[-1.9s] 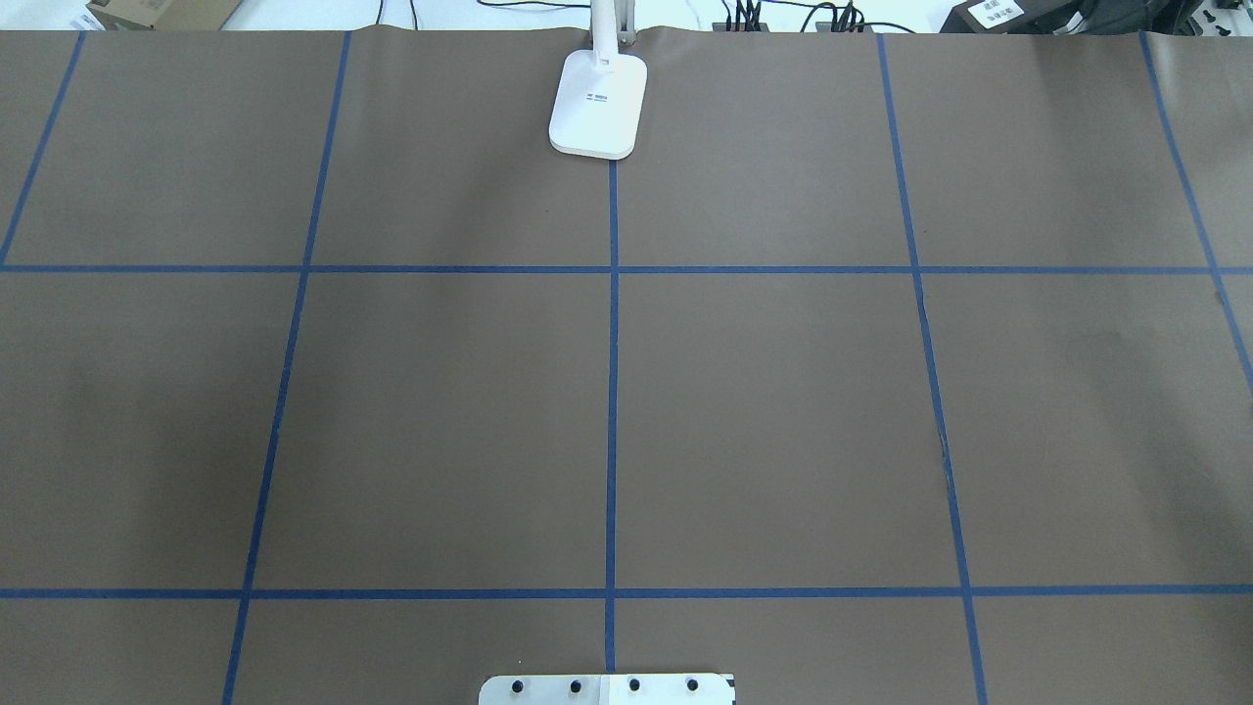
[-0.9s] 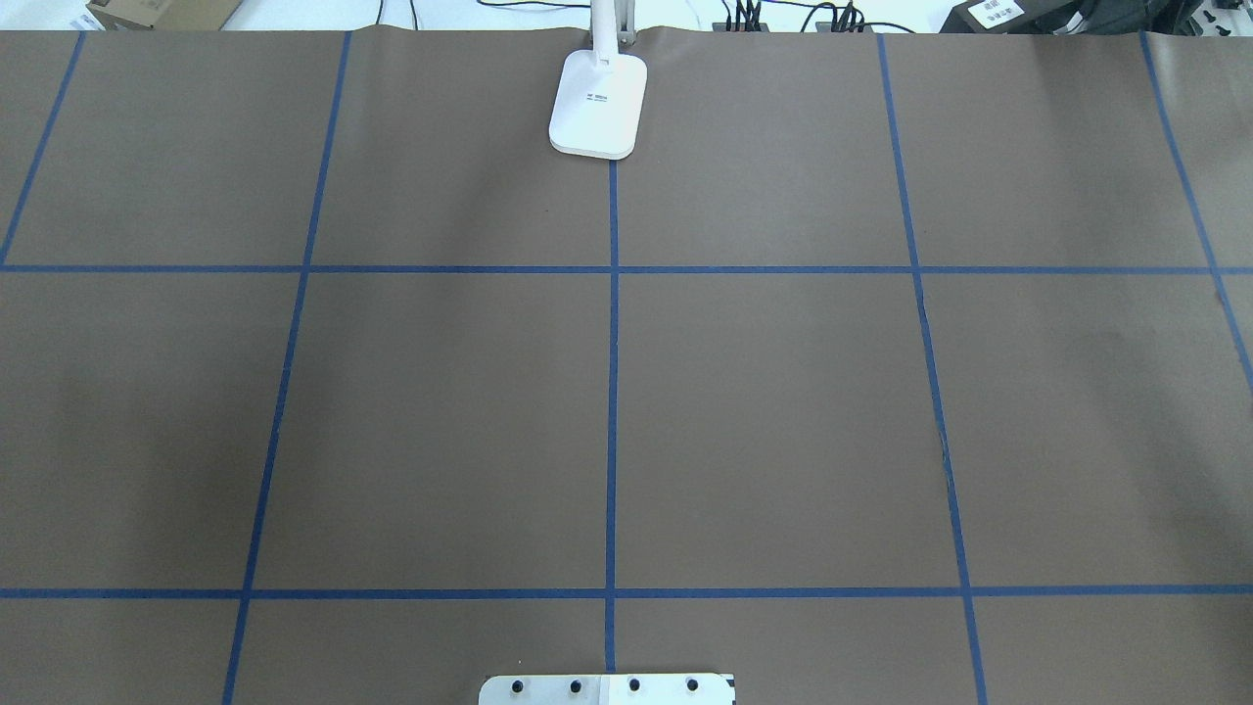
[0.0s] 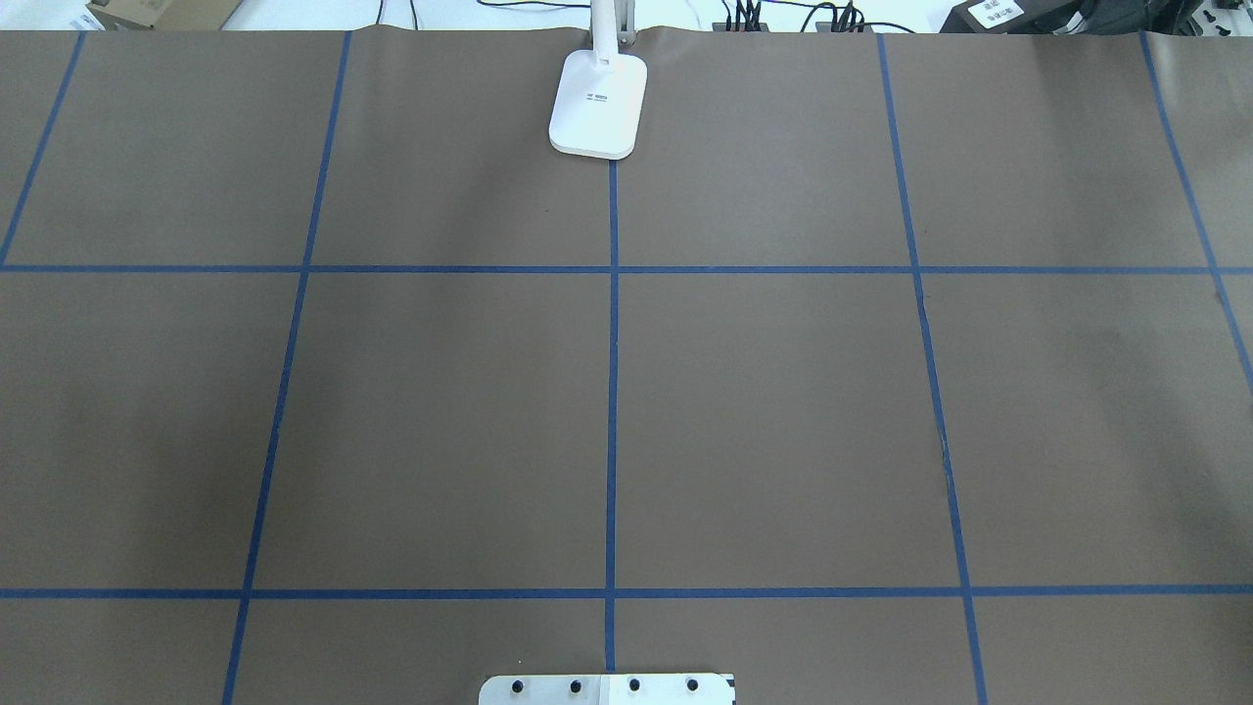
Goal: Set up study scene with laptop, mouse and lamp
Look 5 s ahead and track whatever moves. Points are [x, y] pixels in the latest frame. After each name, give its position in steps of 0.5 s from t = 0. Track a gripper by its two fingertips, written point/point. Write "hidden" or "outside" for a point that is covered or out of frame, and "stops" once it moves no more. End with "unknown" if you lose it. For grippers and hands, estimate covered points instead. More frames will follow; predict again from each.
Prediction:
robot's right gripper: outside outside outside [1237, 287]/outside [1228, 286]/outside [1224, 288]/outside [1225, 304]/outside [1213, 313]/outside [1195, 318]/outside stops

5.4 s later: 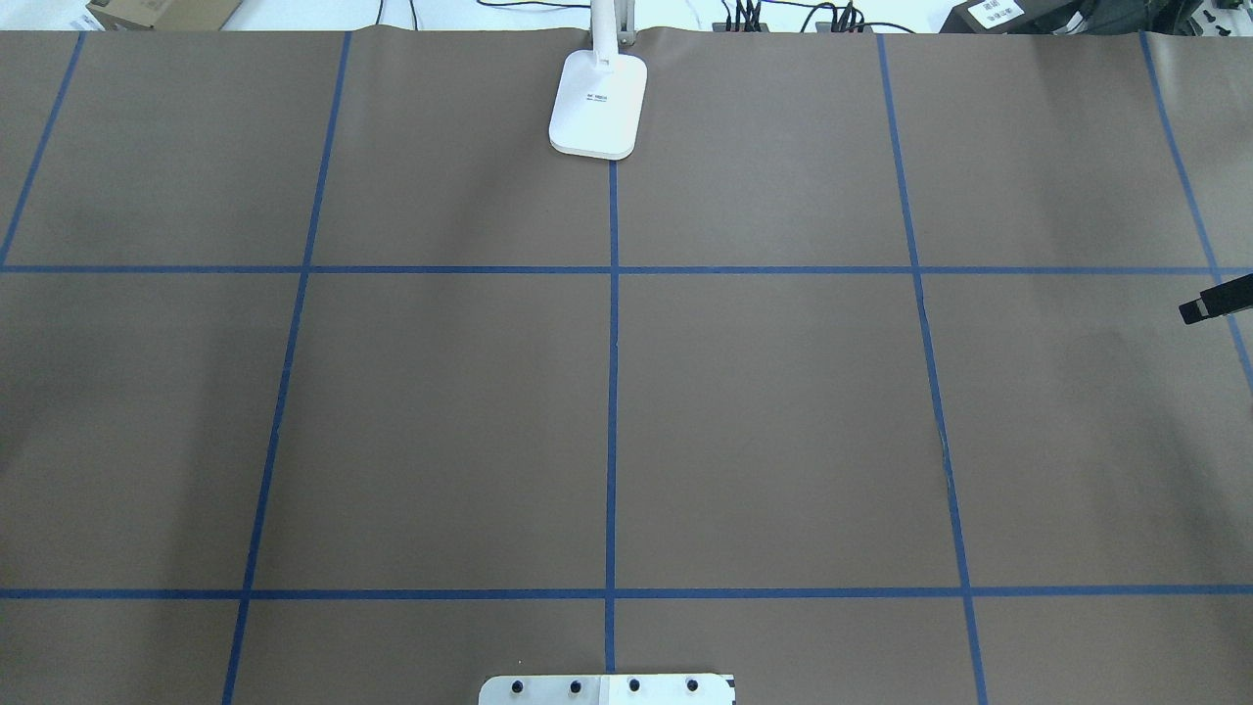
open gray laptop: hidden hidden [115, 285] [296, 258] [404, 268] [512, 279] [519, 255] [509, 226] stops
robot's left gripper: outside outside outside [216, 132]/[218, 127] [415, 192]/[416, 188] [500, 161]/[500, 157] [487, 117]/[487, 113] [485, 105]/[485, 101] stops
robot's right gripper: [1185, 314]/[1248, 301] [1183, 300]/[1250, 285] [1189, 295]/outside [1189, 294]/outside [1188, 293]/outside [1188, 294]/outside stops

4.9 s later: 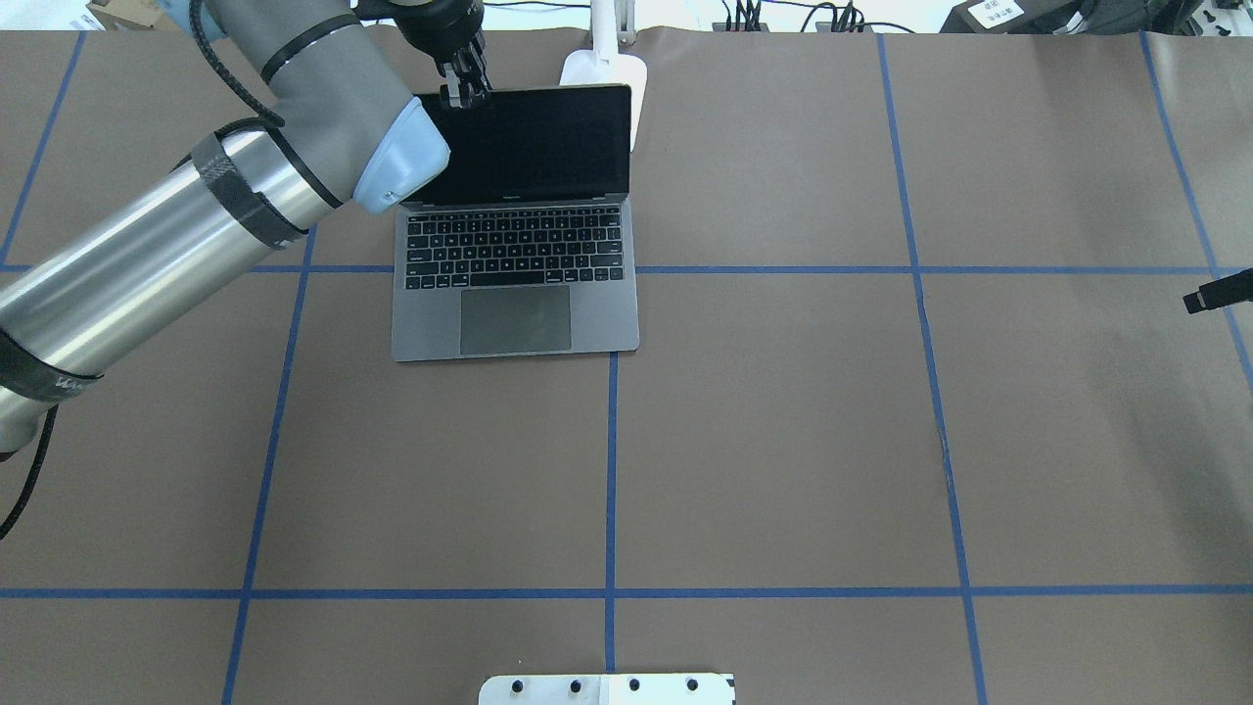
robot's left gripper: [485, 105]/[485, 97] [477, 124]/[482, 79] [382, 184]/[402, 132] [286, 238]/[328, 186] [195, 262]/[265, 207] [176, 252]/[250, 194] [169, 246]/[243, 186] stops
robot's right gripper: [1192, 303]/outside [1189, 300]/outside [1190, 308]/[1251, 294] outside outside outside outside outside outside outside outside

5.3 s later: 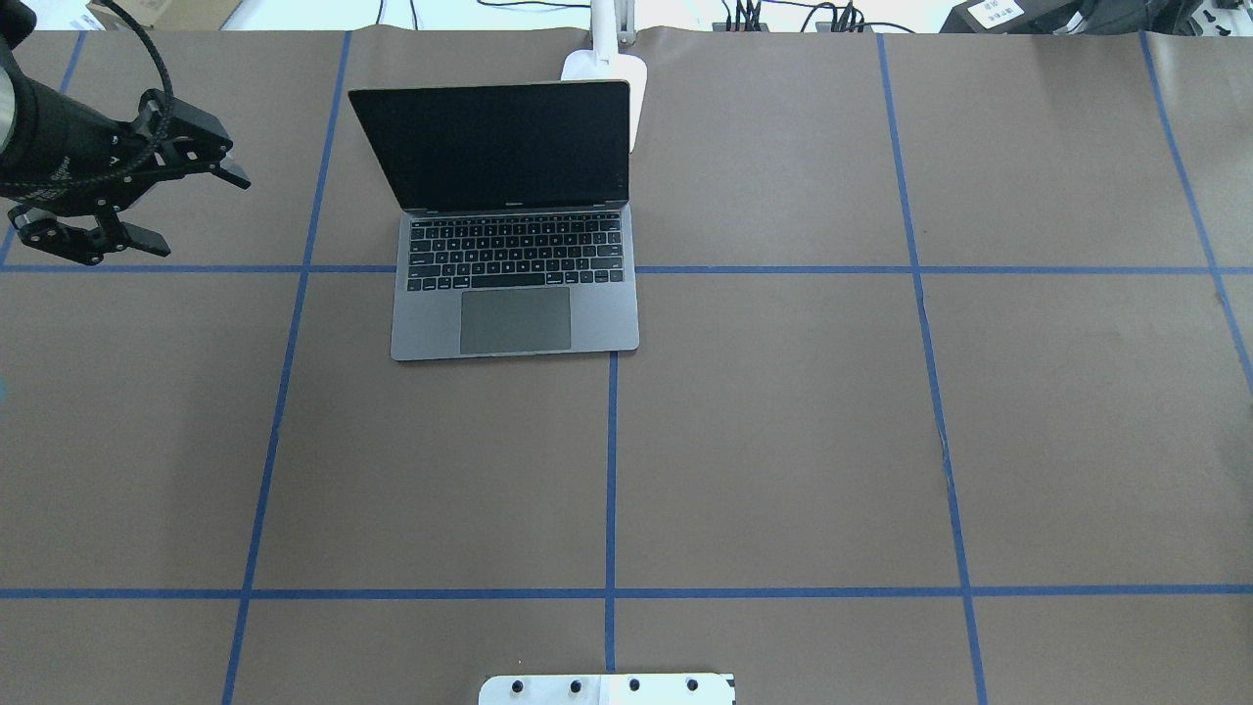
black mouse pad: hidden hidden hidden hidden hidden hidden [1243, 539] [1227, 503] [1183, 427] [1075, 338] [995, 323]
robot's right gripper: outside outside outside outside outside outside outside [1238, 445]/[1238, 445] [1170, 359]/[1171, 359] [1088, 286]/[1088, 286] [1012, 267]/[1013, 267]

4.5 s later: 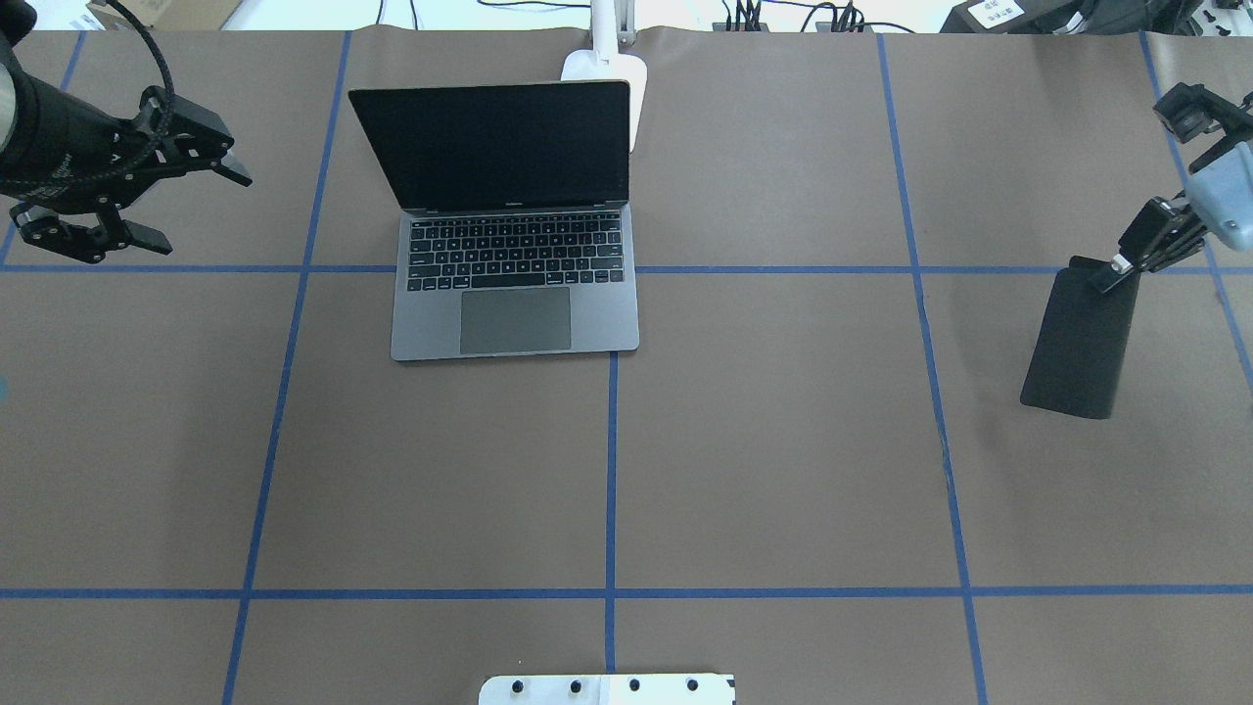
black mouse pad: [1081, 339] [1001, 324] [927, 316] [874, 313] [838, 313] [803, 318] [795, 325] stops
robot's left gripper: [169, 241]/[243, 179] [168, 243]/[241, 182] [166, 244]/[240, 183] [168, 243]/[241, 182] [170, 243]/[243, 182] [171, 242]/[244, 181] [171, 241]/[244, 180] [166, 245]/[240, 184] [155, 254]/[229, 194] [91, 305]/[177, 265] outside/[68, 412]
robot's right gripper: [1094, 289]/[1094, 289] [1019, 269]/[1019, 269] [925, 254]/[926, 255] [842, 252]/[842, 252] [789, 249]/[791, 251] [751, 213]/[767, 238] [746, 182]/[761, 212] [814, 169]/[831, 201] [954, 196]/[984, 219] [1136, 207]/[1176, 207] [1222, 197]/outside

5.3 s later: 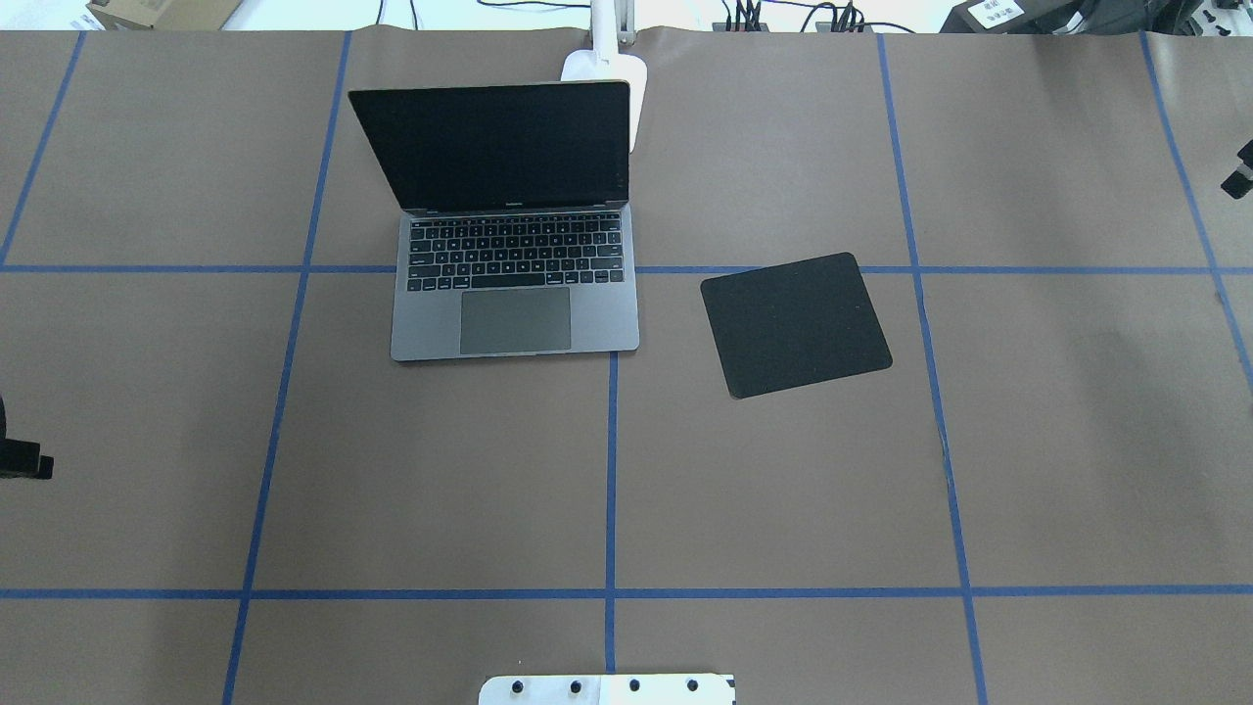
robot's left gripper: outside/[39, 483] outside outside outside outside outside outside outside outside outside outside
robot's right gripper: [1234, 193]/outside [1237, 189]/outside [1236, 185]/outside [1233, 178]/outside [1230, 174]/outside [1221, 176]/outside [1215, 178]/outside [1202, 182]/outside [1195, 183]/outside stops

